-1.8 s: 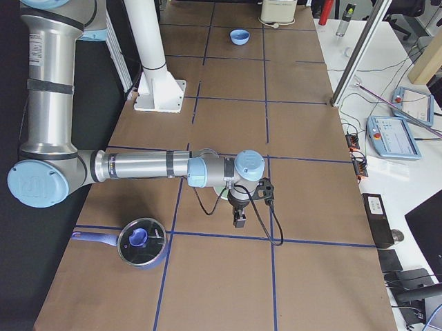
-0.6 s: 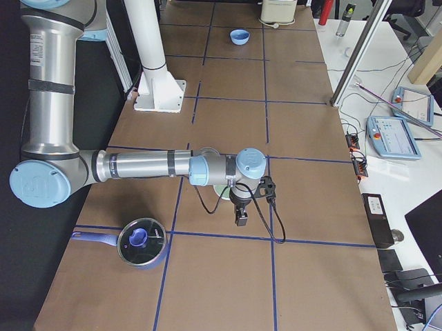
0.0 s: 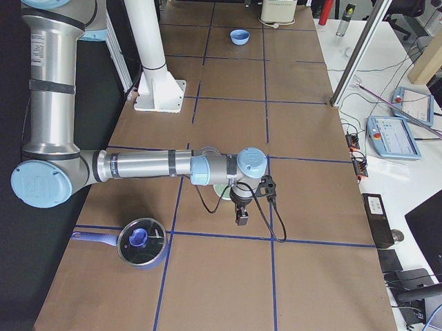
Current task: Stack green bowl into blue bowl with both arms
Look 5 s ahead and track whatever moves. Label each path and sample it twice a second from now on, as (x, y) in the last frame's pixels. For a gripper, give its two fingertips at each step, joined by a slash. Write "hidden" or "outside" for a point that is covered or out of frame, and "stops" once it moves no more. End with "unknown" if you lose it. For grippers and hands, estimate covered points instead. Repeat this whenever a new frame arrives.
blue bowl: (240, 37) (240, 38) (240, 38) (241, 46) (243, 62) (244, 79) (241, 86) (238, 92) stops
left gripper: (242, 226)/(242, 221) (241, 226)/(241, 221) (241, 226)/(241, 221) (241, 226)/(241, 221) (241, 227)/(241, 222) (240, 227)/(240, 222) (241, 227)/(241, 222) (241, 227)/(241, 222) (245, 223)/(245, 218) (249, 218)/(248, 214) (248, 215)/(248, 209)
right gripper: outside outside (239, 34)/(239, 30) (240, 42)/(240, 39) (241, 58)/(241, 55) (242, 74)/(242, 71) (240, 81)/(240, 78) (238, 87)/(238, 83) (246, 66)/(246, 63) outside outside

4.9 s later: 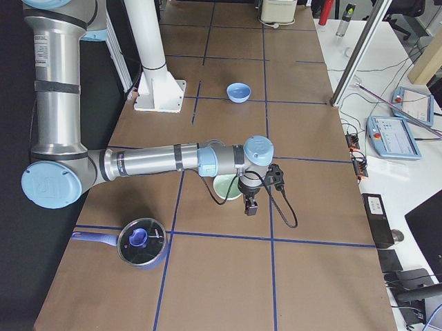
green bowl: (227, 187) (227, 187) (227, 187) (227, 187) (238, 156) (250, 123) (248, 105) (242, 92) (238, 87) stops
left gripper: (251, 215)/(251, 210) (240, 213)/(240, 207) (230, 211)/(230, 204) (227, 212)/(227, 206) (235, 175)/(236, 171) (244, 137)/(245, 133) (242, 115)/(243, 113) (235, 100)/(237, 99) (233, 95)/(235, 93) (238, 99)/(239, 95) (242, 103)/(243, 98)

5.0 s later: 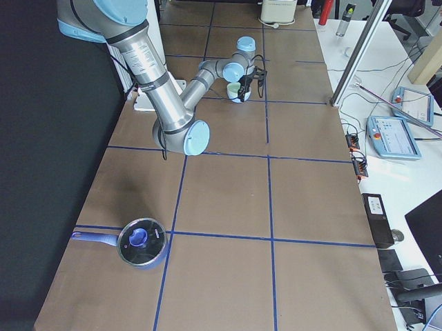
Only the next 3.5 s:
left gripper: (242, 102)/(243, 97) (244, 144)/(244, 139) (246, 186)/(246, 181) (248, 228)/(247, 223) (243, 232)/(242, 227) (237, 235)/(237, 229) stops

